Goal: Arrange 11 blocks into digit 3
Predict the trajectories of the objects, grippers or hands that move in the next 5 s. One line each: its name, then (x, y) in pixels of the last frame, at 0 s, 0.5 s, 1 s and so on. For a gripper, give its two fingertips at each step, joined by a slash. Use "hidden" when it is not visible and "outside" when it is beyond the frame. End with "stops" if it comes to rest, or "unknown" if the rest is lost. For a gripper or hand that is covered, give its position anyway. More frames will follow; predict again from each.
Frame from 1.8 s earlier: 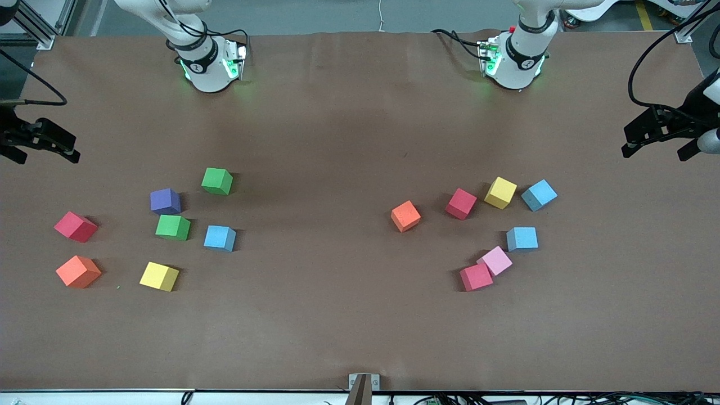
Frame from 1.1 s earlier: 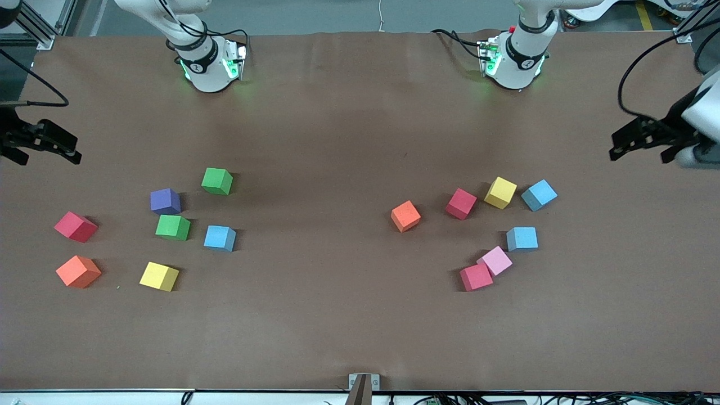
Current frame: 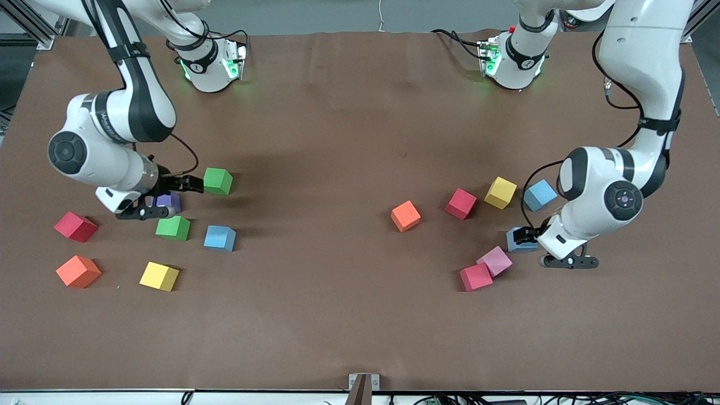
blue cube: (522, 239) (522, 239) (523, 239) hidden hidden hidden (358, 153) stops
green cube: (217, 181) (217, 181) (217, 181) (217, 181) (217, 181) (217, 181) (217, 182) (230, 178) (249, 170) (279, 159) (308, 155)
robot's left gripper: (520, 242)/(551, 243) (514, 243)/(543, 243) (516, 240)/(534, 241) (504, 224)/(523, 224) (413, 183)/(431, 180) (368, 158)/(385, 157) (350, 153)/(366, 152) (348, 152)/(364, 152) (339, 153)/(366, 151) (372, 186)/(403, 178) (438, 224)/(468, 212)
robot's right gripper: (170, 192)/(201, 190) (188, 177)/(216, 178) (201, 174)/(227, 176) (201, 175)/(228, 176) (203, 180)/(229, 182) (210, 177)/(227, 178) (208, 179)/(224, 183) (228, 168)/(239, 181) (249, 161)/(253, 178) (280, 152)/(280, 169) (315, 145)/(313, 162)

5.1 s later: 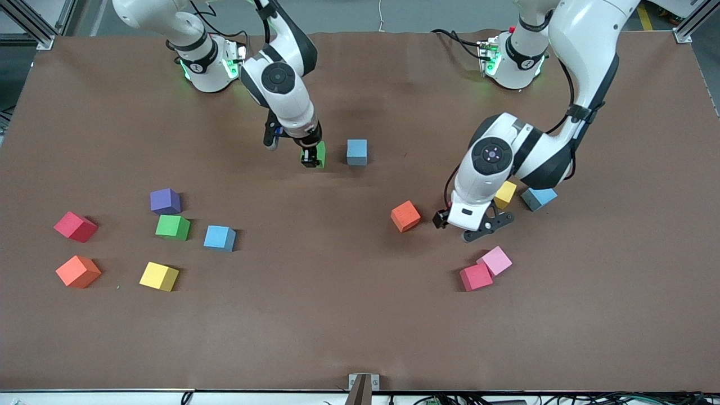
green cube: (314, 154) (326, 153) (335, 151) stops
red cube: hidden hidden (461, 204) (461, 204) (461, 204) (459, 202) (450, 194) (428, 183) (414, 176) (406, 173) (399, 166)
robot's left gripper: (444, 225)/(472, 212) (459, 225)/(479, 204) (457, 221)/(473, 199) (460, 214)/(475, 192) (455, 216)/(469, 193) (455, 212)/(464, 199) (450, 205)/(457, 190) (422, 187)/(428, 170) (412, 185)/(416, 168) (401, 181)/(404, 164) (402, 173)/(404, 157)
robot's right gripper: (318, 146)/(316, 163) (330, 146)/(328, 161) (339, 143)/(337, 158) (343, 141)/(342, 156) (343, 141)/(340, 158) (344, 138)/(340, 162) (336, 131)/(331, 158) (277, 161)/(285, 189) (264, 168)/(275, 195) (264, 168)/(275, 195) (254, 174)/(269, 199)

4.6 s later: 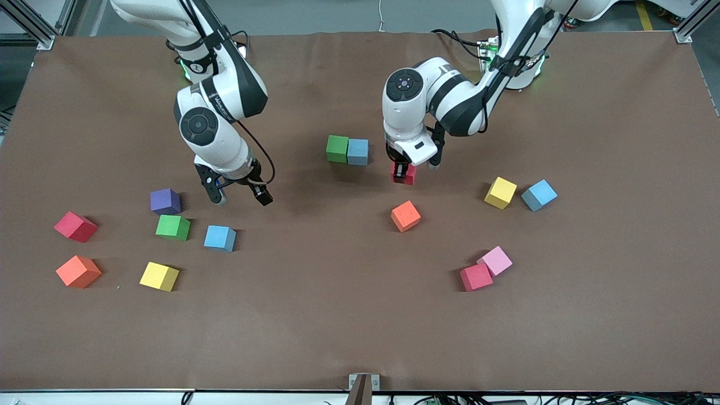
red cube: (404, 172) (398, 165) (393, 157) (388, 153) (384, 153) (379, 151) stops
blue cube: (219, 239) (219, 239) (219, 239) (219, 239) (219, 239) (219, 239) (219, 239) (220, 240) (244, 229) (289, 198) (323, 172)
robot's left gripper: (401, 180)/(404, 163) (400, 172)/(402, 156) (391, 165)/(392, 150) (387, 160)/(387, 145) (382, 159)/(383, 145) (378, 157)/(379, 143) (376, 159)/(377, 144) (375, 160)/(376, 146) (375, 163)/(376, 143) (378, 163)/(380, 137) (414, 186)/(418, 158)
robot's right gripper: (257, 172)/(270, 197) (246, 182)/(262, 206) (235, 189)/(256, 211) (193, 212)/(223, 219) (199, 222)/(229, 220) (204, 227)/(233, 225) (205, 232)/(234, 231) (212, 239)/(230, 239) (224, 230)/(242, 231) (282, 193)/(299, 195) (321, 165)/(337, 167)

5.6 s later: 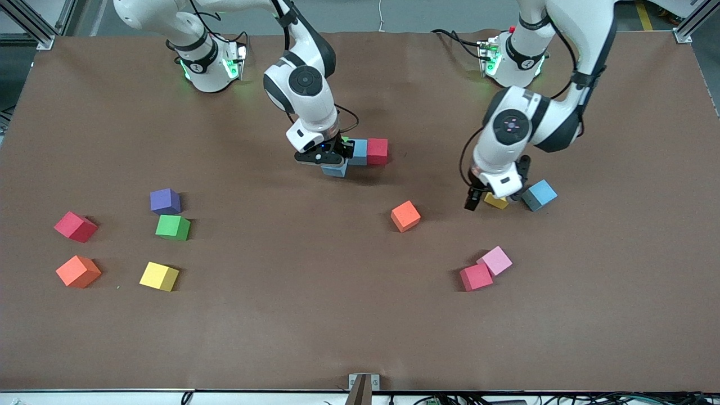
yellow cube: (501, 192) (501, 192) (501, 192) (501, 193) (499, 198) (482, 206) (456, 213) (445, 213) stops
robot's left gripper: (467, 205)/(475, 178) (502, 204)/(511, 179) (506, 208)/(514, 184) (500, 207)/(508, 186) (500, 209)/(506, 194) (489, 220)/(495, 202) (460, 225)/(463, 205) (447, 225)/(451, 205) (449, 228)/(452, 207) stops
robot's right gripper: (327, 159)/(344, 160) (325, 162)/(341, 163) (326, 164)/(342, 165) (326, 164)/(343, 165) (327, 165)/(343, 166) (321, 163)/(348, 165) (305, 168)/(335, 173) (190, 215)/(220, 224) (141, 250)/(171, 258) (135, 268)/(163, 278) (146, 268)/(172, 276)

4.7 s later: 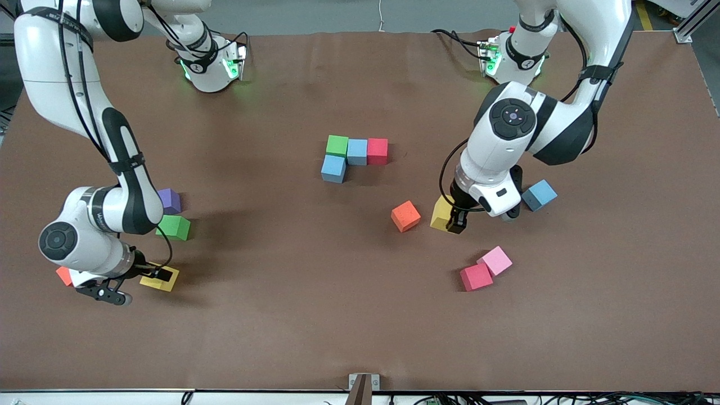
yellow cube: (446, 215) (447, 217) (446, 218) (447, 216) (448, 214) (446, 213) (444, 212) (443, 211) (440, 208) (421, 197) (396, 197)
yellow cube: (159, 277) (160, 278) (197, 275) (257, 243) (318, 212) (331, 198) (331, 189) stops
robot's left gripper: (450, 228)/(453, 207) (452, 230)/(455, 209) (451, 232)/(454, 210) (453, 230)/(456, 209) (453, 228)/(456, 206) (449, 225)/(453, 204) (449, 225)/(453, 204) (448, 225)/(452, 203) (444, 220)/(448, 199) (426, 211)/(429, 189) (386, 200)/(388, 180)
robot's right gripper: (140, 268)/(167, 277) (152, 271)/(170, 276) (187, 268)/(206, 272) (281, 234)/(300, 238) (322, 203)/(340, 205) (320, 188)/(338, 189) (323, 183)/(339, 184) (321, 183)/(340, 184) (314, 183)/(343, 184) (254, 199)/(283, 208) (158, 226)/(188, 234)

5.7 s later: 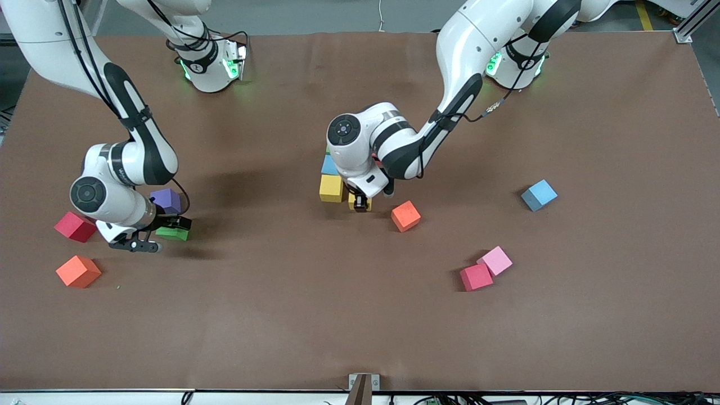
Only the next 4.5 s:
green cube: (173, 227) (173, 227) (173, 232) (196, 242) (226, 243) (268, 235) (299, 231) (318, 222) stops
robot's left gripper: (364, 207)/(365, 189) (356, 205)/(357, 187) (353, 202)/(355, 184) (353, 202)/(354, 185) (354, 207)/(356, 181) (376, 210)/(386, 183) (393, 218)/(412, 195) (389, 215)/(413, 199) (396, 216)/(422, 203) (395, 219)/(420, 205)
robot's right gripper: (157, 224)/(186, 227) (160, 221)/(186, 224) (165, 227)/(183, 229) (187, 237)/(206, 239) (217, 236)/(236, 240) (260, 229)/(279, 233) (290, 225)/(308, 228) (311, 215)/(329, 218) (314, 208)/(332, 212) (314, 207)/(332, 211)

